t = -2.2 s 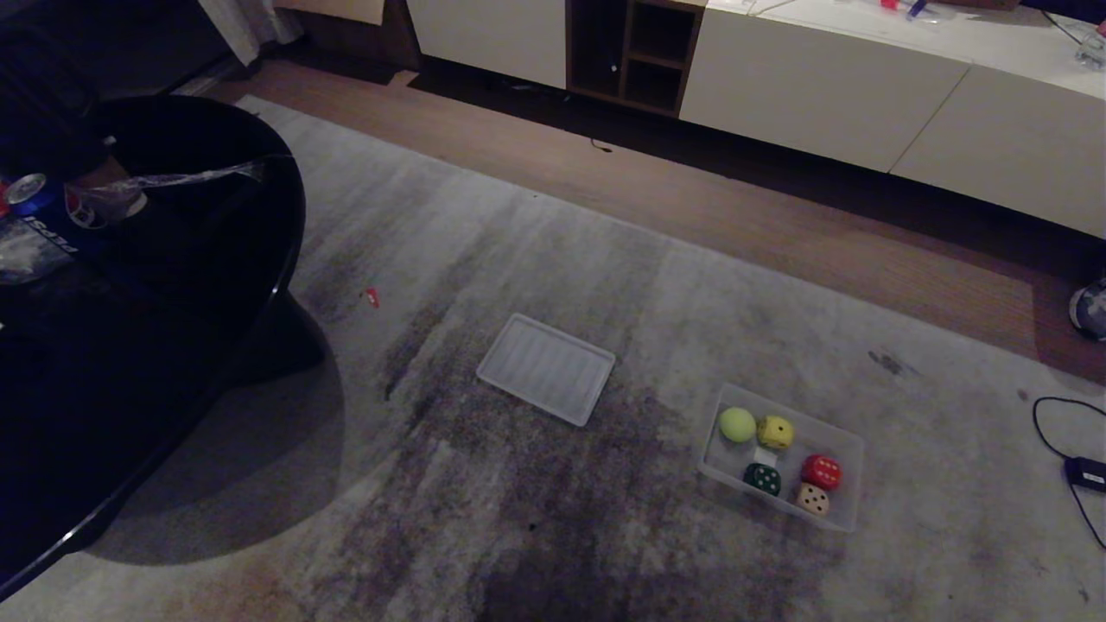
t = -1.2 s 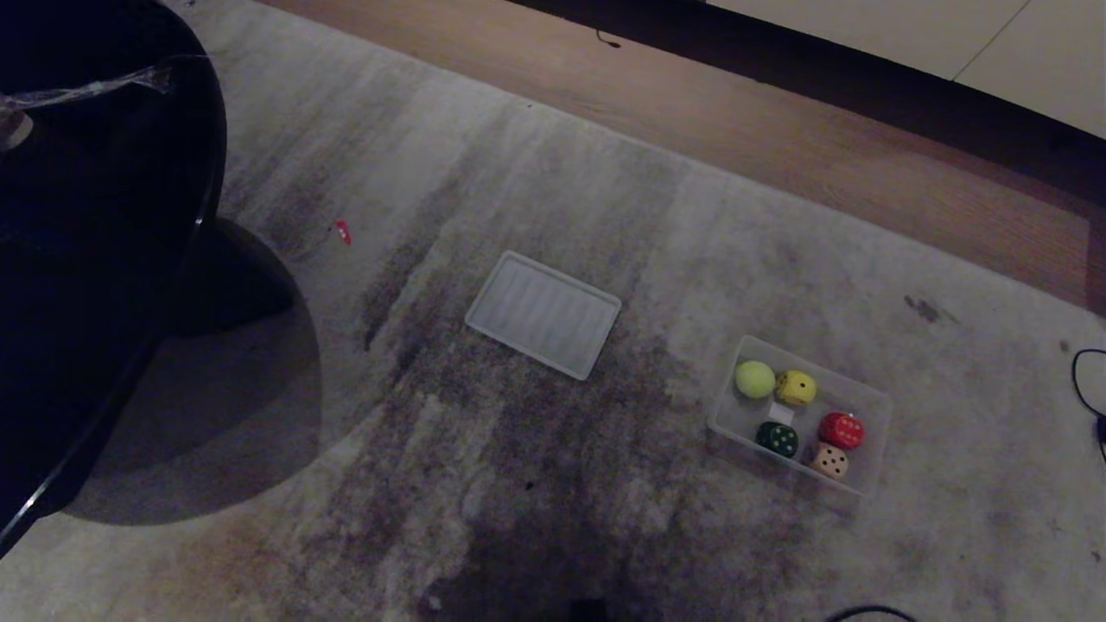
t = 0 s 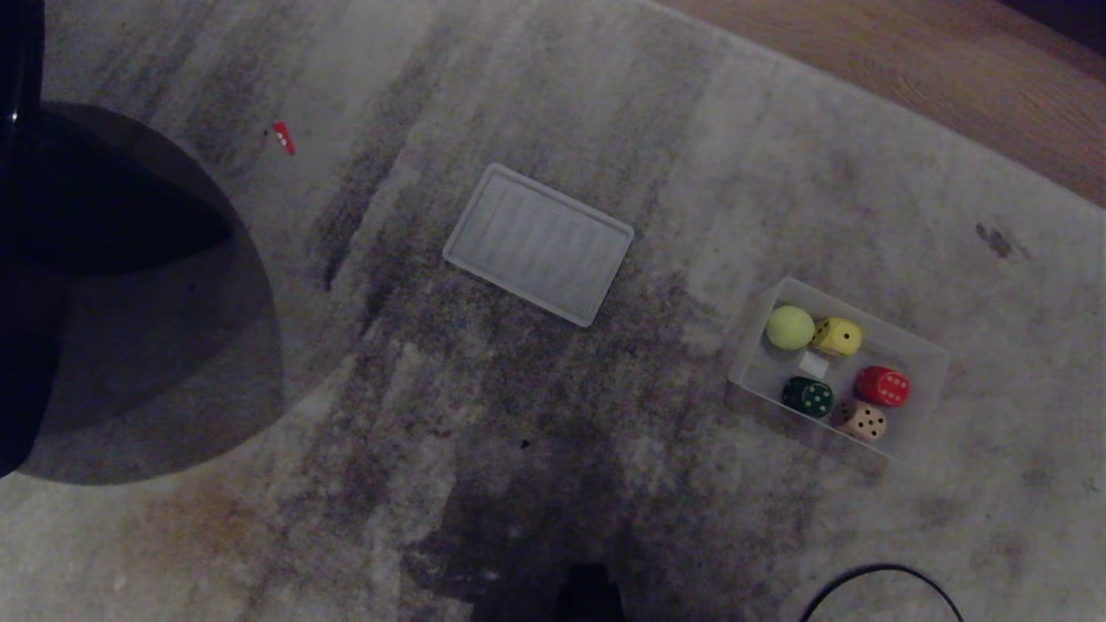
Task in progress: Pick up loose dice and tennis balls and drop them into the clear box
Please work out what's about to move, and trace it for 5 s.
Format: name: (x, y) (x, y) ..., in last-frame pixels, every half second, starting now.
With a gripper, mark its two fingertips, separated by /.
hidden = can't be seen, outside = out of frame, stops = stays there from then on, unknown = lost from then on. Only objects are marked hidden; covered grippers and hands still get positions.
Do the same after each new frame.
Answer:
robot's right gripper: outside outside outside outside outside outside outside outside outside (963, 396)/(1012, 413) (841, 327)/(878, 348)

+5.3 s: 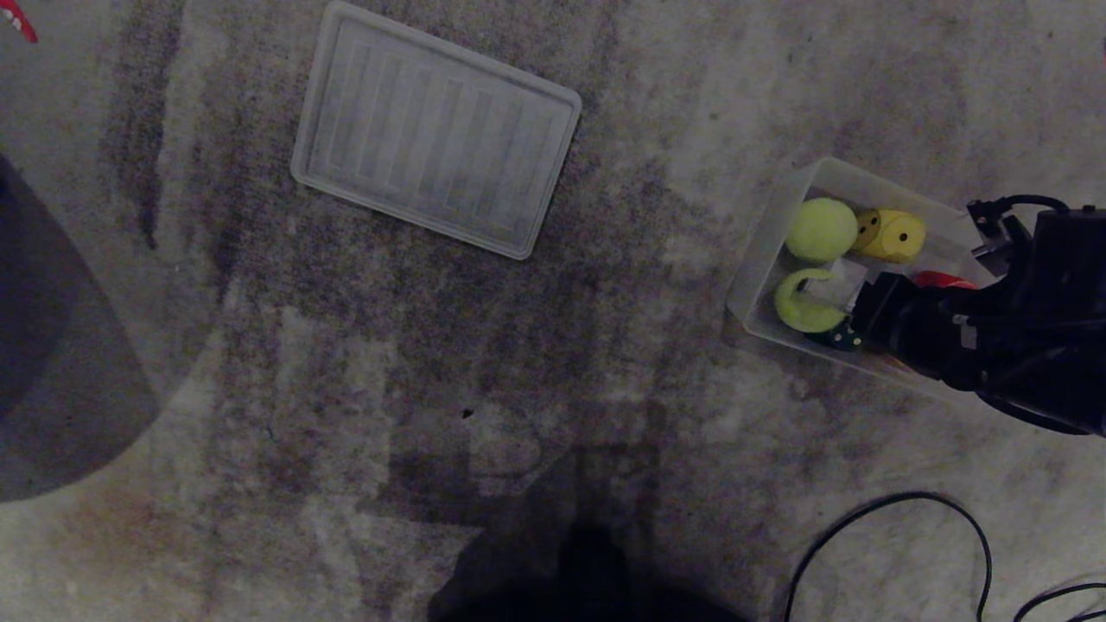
yellow-green tennis ball: (810, 301) (781, 284) (781, 285) (781, 285) (781, 285) (781, 285) (781, 285) (781, 285) (769, 292) (750, 306) (731, 326)
robot's right gripper: (806, 322)/(852, 349) (808, 325)/(868, 359) (923, 439)/(962, 449) (1080, 583)/(1082, 584) outside outside stops

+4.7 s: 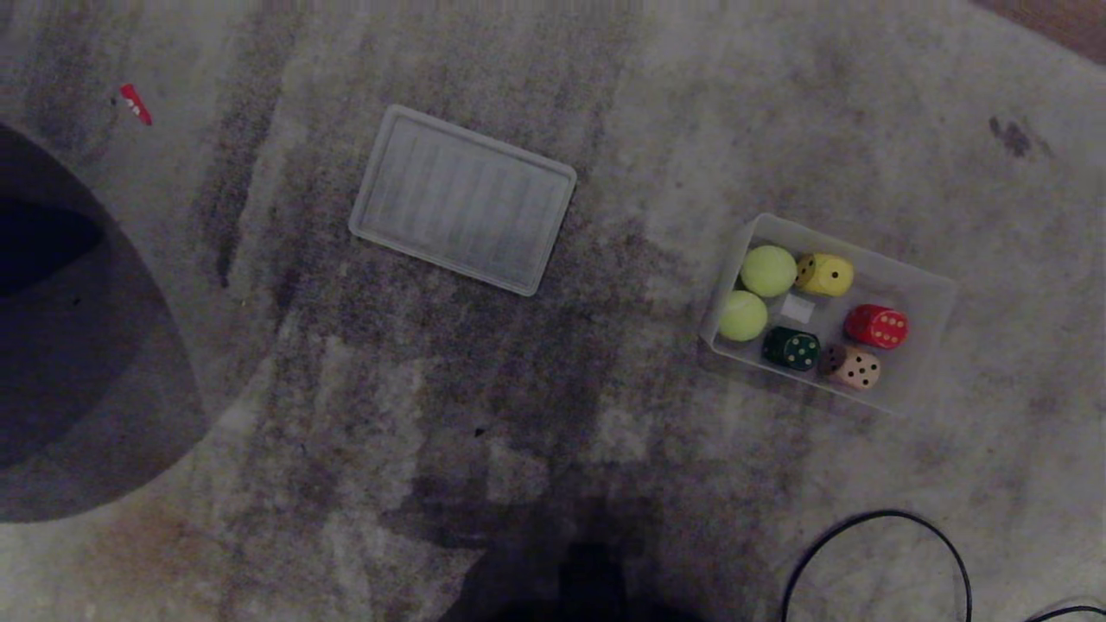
yellow-green tennis ball: (741, 314) (724, 335) (711, 354) (701, 374) (692, 395) (686, 416) (681, 438) (677, 461) (674, 484) (674, 505) (680, 511)

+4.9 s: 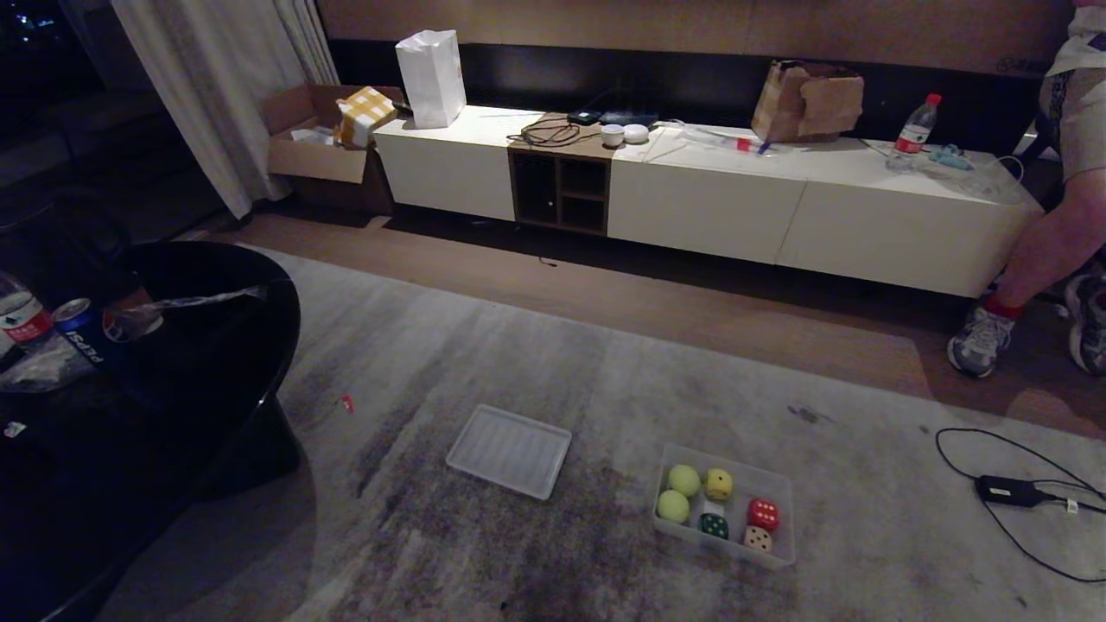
yellow-green tennis ball: (672, 506) (731, 539) (743, 539) (752, 536) (755, 543) (774, 596) hidden hidden hidden hidden hidden

